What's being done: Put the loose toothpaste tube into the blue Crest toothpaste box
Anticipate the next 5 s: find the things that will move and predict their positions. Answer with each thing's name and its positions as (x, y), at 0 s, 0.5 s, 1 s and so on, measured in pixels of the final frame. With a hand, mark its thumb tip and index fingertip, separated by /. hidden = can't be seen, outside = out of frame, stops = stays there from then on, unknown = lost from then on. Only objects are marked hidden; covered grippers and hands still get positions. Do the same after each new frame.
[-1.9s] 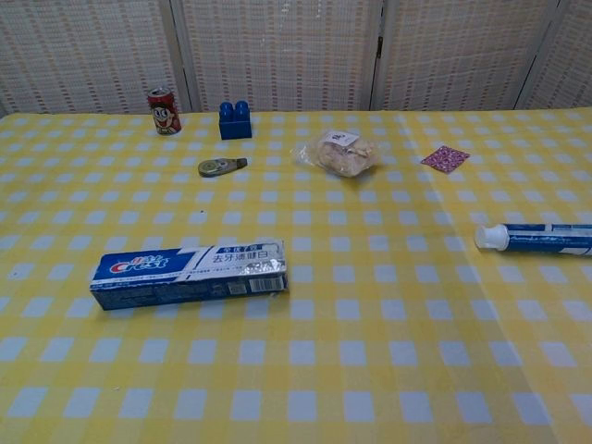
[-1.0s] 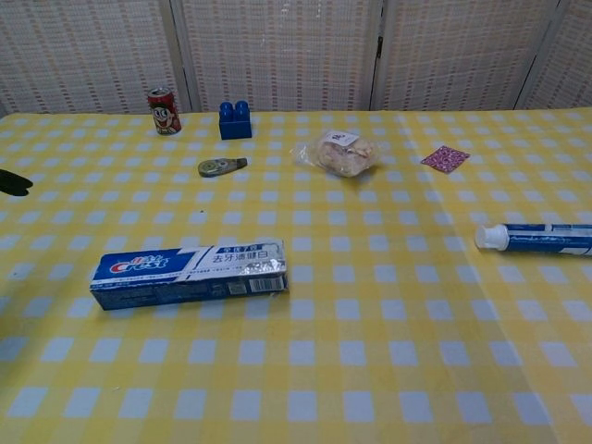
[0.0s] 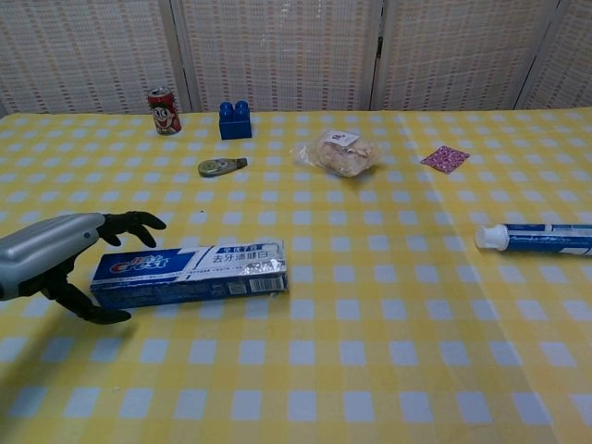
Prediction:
blue Crest toothpaste box: (190, 275) (190, 275) (192, 274) (197, 249) (196, 235) (178, 219) (156, 203) (147, 192) (142, 189) (138, 180) (141, 183)
toothpaste tube with white cap: (556, 239) (556, 239) (556, 239) (556, 239) (556, 239) (556, 239) (556, 239) (549, 241) (550, 243) (539, 233) (553, 195)
left robot hand: (130, 316)/(166, 227) (146, 316)/(171, 253) (158, 310)/(176, 251) (168, 290)/(176, 229) (163, 283)/(169, 213) (141, 273)/(149, 197) (122, 258)/(127, 182) (116, 245)/(118, 173) (112, 241)/(114, 170) (107, 235)/(107, 163) (110, 239)/(111, 164)
right robot hand: outside outside outside outside outside outside (590, 259)/(588, 214) (587, 256)/(568, 225) (583, 253)/(581, 230) (572, 242)/(574, 221) (577, 215)/(586, 188)

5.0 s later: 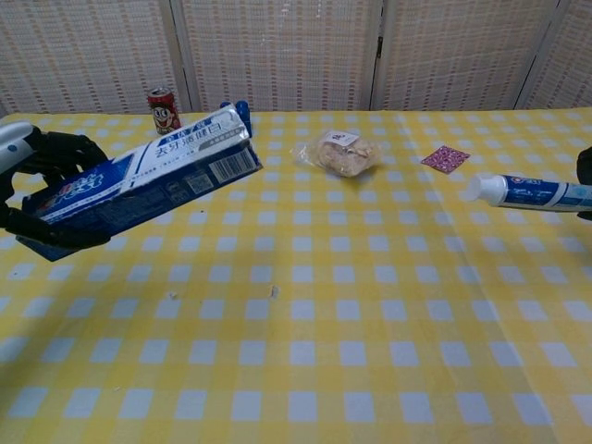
blue Crest toothpaste box: (141, 183) (170, 204) (196, 212) (216, 218) (226, 218) (236, 214) (242, 208) (242, 190) (232, 165) (219, 145) (211, 137)
toothpaste tube with white cap: (553, 195) (526, 170) (475, 172) (428, 177) (388, 181) (349, 182) (319, 182) (305, 160) (273, 143) (245, 131) (235, 122)
left robot hand: (110, 239)/(111, 164) (130, 258)/(139, 179) (152, 267)/(164, 186) (169, 273)/(183, 191) (178, 273)/(192, 190) (188, 270)/(201, 186) (194, 268)/(205, 181) (193, 257)/(201, 169) (185, 236)/(189, 147) (174, 219)/(174, 129) (168, 211)/(165, 121)
right robot hand: (577, 215)/(586, 188) (547, 192)/(555, 157) (509, 187)/(515, 153) (472, 186)/(478, 152) (438, 188)/(444, 153) (403, 191)/(409, 154) (380, 195)/(379, 148) (370, 171)/(347, 113) (394, 124)/(355, 55) (472, 105)/(421, 18) (527, 148)/(465, 79)

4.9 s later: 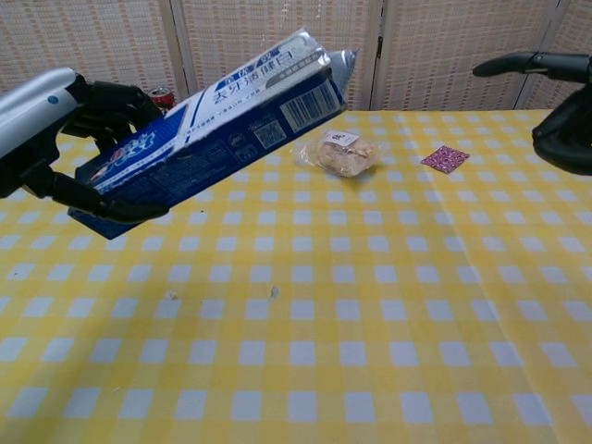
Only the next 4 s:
blue Crest toothpaste box: (212, 135) (210, 142) (217, 150) (228, 153) (229, 146) (222, 147) (204, 202) (213, 262) (230, 293)
toothpaste tube with white cap: (236, 120) (233, 129) (241, 138) (245, 144) hidden hidden hidden hidden hidden
left robot hand: (168, 210)/(166, 120) (167, 215)/(165, 126) (173, 221)/(172, 132) (183, 224)/(183, 135) (183, 220)/(182, 130) (175, 222)/(175, 132) (162, 265)/(169, 180) (176, 309)/(187, 239) (186, 321)/(211, 226)
right robot hand: (536, 139)/(473, 72) (493, 185)/(434, 106) (455, 194)/(397, 106) (421, 192)/(365, 100) (412, 188)/(350, 100) (440, 180)/(367, 99) (550, 197)/(478, 116) outside outside

